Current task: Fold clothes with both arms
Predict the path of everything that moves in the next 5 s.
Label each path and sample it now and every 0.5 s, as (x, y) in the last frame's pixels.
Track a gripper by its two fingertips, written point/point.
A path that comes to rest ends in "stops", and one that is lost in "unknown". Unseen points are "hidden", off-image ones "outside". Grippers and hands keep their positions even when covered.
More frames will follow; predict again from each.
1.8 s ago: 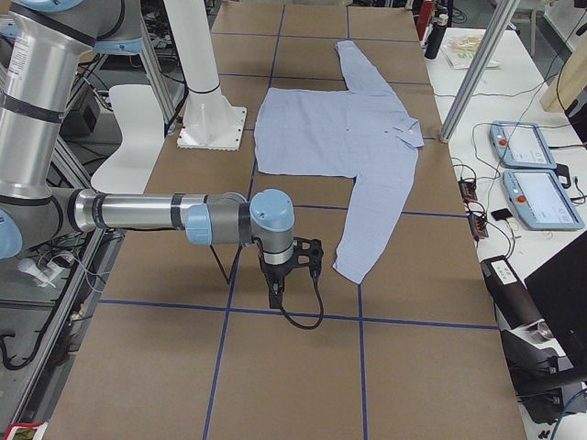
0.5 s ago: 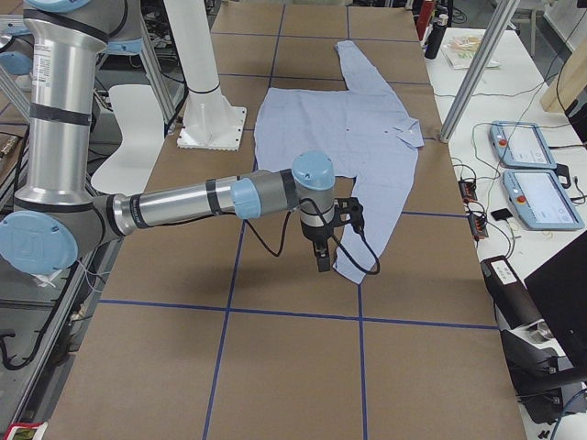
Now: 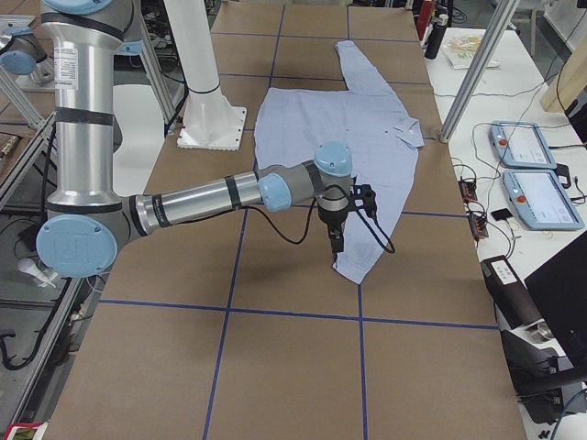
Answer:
robot's right gripper: (331, 225)/(336, 251) (335, 233)/(338, 259) (328, 243)/(328, 267) (328, 251)/(329, 267) (334, 254)/(335, 267) (338, 259)/(339, 272) stops

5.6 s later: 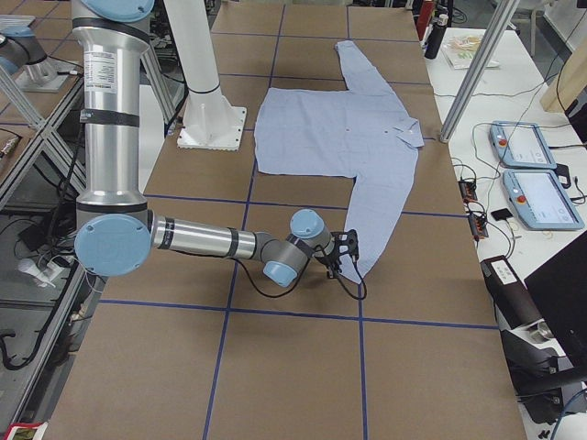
light blue long-sleeved shirt: (342, 148) (342, 148) (342, 148) (342, 147) (342, 143) (341, 138) (340, 132) (339, 127) stops
robot's right gripper: (339, 264)/(339, 272) (338, 265)/(339, 273) (338, 265)/(338, 272) (338, 268)/(338, 268) (346, 243)/(346, 244) (372, 174)/(372, 174) (377, 118)/(377, 118) (368, 91)/(368, 91) (356, 90)/(356, 91) (356, 79)/(357, 87) (368, 80)/(370, 92)

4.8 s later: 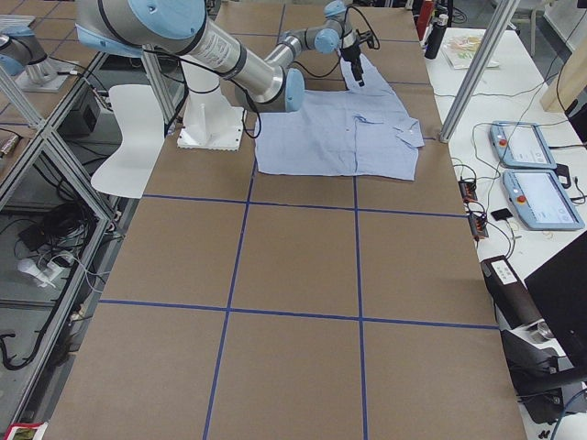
robot's left gripper: outside outside outside/(344, 0) (349, 11)/(345, 19) (344, 25)/(341, 32) (340, 37)/(338, 43) (339, 42)/(337, 48) (339, 47)/(338, 51) (338, 49)/(338, 50) (334, 50)/(334, 50) (341, 46)/(341, 47)
robot's right gripper: (362, 76)/(362, 87) (384, 91)/(387, 105) (396, 128)/(403, 145) (381, 182)/(392, 202) (354, 210)/(366, 232) stops

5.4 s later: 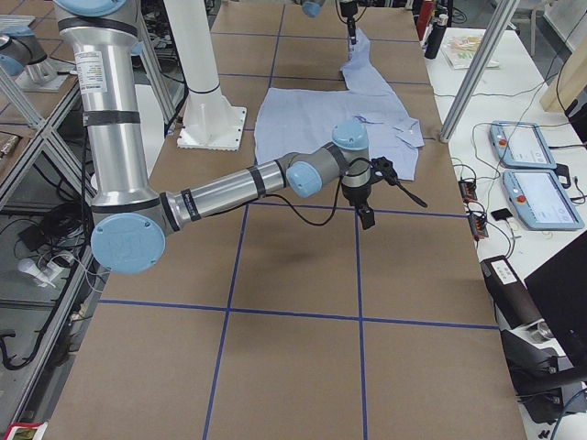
robot's left gripper: (353, 46)/(353, 46) (359, 68)/(359, 68) (366, 94)/(366, 94) (363, 107)/(364, 107) (354, 119)/(354, 120) (344, 121)/(348, 130) (340, 116)/(343, 126) (326, 93)/(326, 101) (313, 70)/(310, 78) (304, 64)/(300, 71) (291, 65)/(288, 72)
robot's right gripper: (354, 206)/(366, 227) (355, 205)/(366, 227) (355, 204)/(366, 226) (355, 205)/(366, 226) (355, 205)/(366, 227) (354, 205)/(365, 227) (349, 192)/(356, 215) (326, 165)/(328, 186) (296, 153)/(294, 172) (279, 151)/(276, 169) (277, 151)/(274, 169)

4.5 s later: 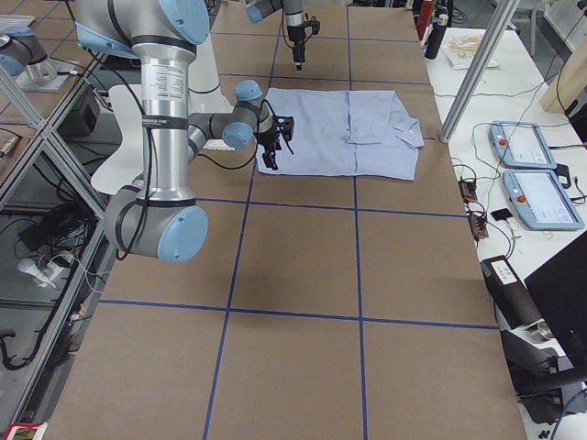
robot's left gripper: (303, 64)/(300, 71) (290, 65)/(287, 73) (281, 69)/(279, 76) (280, 72)/(278, 79) (279, 80)/(277, 87) (278, 86)/(277, 91) (276, 87)/(275, 92) (274, 88)/(273, 93) stops
robot's right gripper: (279, 151)/(276, 169) (277, 151)/(274, 169) (277, 150)/(274, 169) (277, 149)/(274, 168) (277, 150)/(274, 168) (277, 149)/(274, 168) (277, 150)/(274, 168) (277, 150)/(274, 168) (277, 150)/(274, 169) (273, 154)/(270, 173) (267, 162)/(264, 180)

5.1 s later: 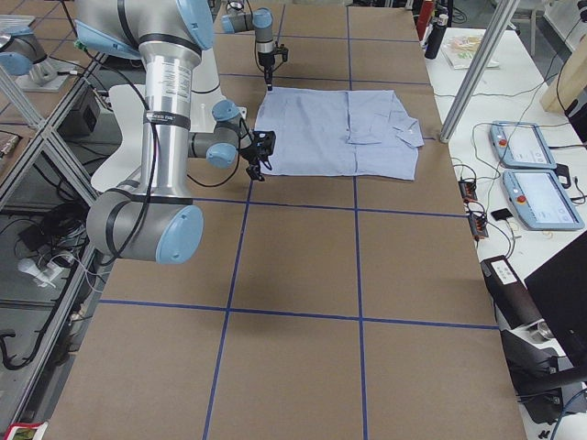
light blue long-sleeved shirt: (337, 134) (337, 133) (337, 133) (336, 133) (336, 132) (333, 131) (326, 127) (319, 123) (320, 125) (327, 129) (332, 132)
robot's left gripper: (270, 91)/(270, 91) (270, 90)/(270, 90) (269, 89)/(269, 89) (269, 89)/(269, 89) (269, 88)/(269, 88) (269, 87)/(269, 87) (261, 75)/(261, 75) (248, 53)/(248, 53) (263, 64)/(263, 64) (300, 66)/(300, 66) (321, 61)/(321, 61)
robot's right gripper: (266, 162)/(262, 180) (261, 168)/(258, 179) (262, 171)/(259, 178) (262, 168)/(260, 175) (261, 169)/(260, 173) (258, 170)/(258, 170) (252, 146)/(252, 146) (240, 118)/(240, 118) (269, 119)/(269, 119) (304, 118)/(304, 118) (333, 123)/(333, 123)

